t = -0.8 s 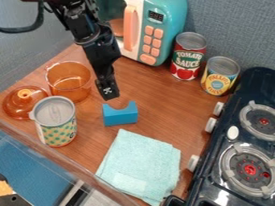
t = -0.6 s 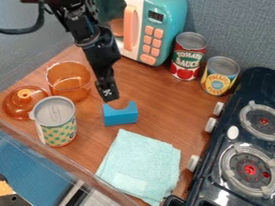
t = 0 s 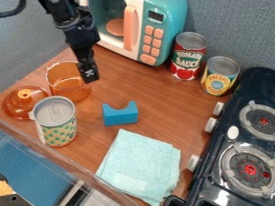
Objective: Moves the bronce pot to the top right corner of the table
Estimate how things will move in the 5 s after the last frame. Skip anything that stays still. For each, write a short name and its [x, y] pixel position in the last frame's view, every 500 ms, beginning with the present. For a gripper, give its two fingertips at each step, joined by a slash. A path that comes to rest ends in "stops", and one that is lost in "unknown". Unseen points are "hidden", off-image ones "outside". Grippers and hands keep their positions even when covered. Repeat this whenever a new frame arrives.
translucent orange pot: [69, 81] [69, 81] [69, 80] [69, 79] [67, 77] [68, 71] [108, 57] [157, 73] [170, 89] [173, 95] [173, 97]
black robot gripper: [92, 81]/[88, 68] [70, 85]/[68, 71] [70, 89]/[68, 77] [70, 93]/[68, 84] [69, 92]/[68, 86] [72, 86]/[71, 82] [111, 72]/[110, 68] [158, 88]/[157, 84] [170, 104]/[170, 100] [173, 114]/[172, 106] [173, 116]/[170, 101]

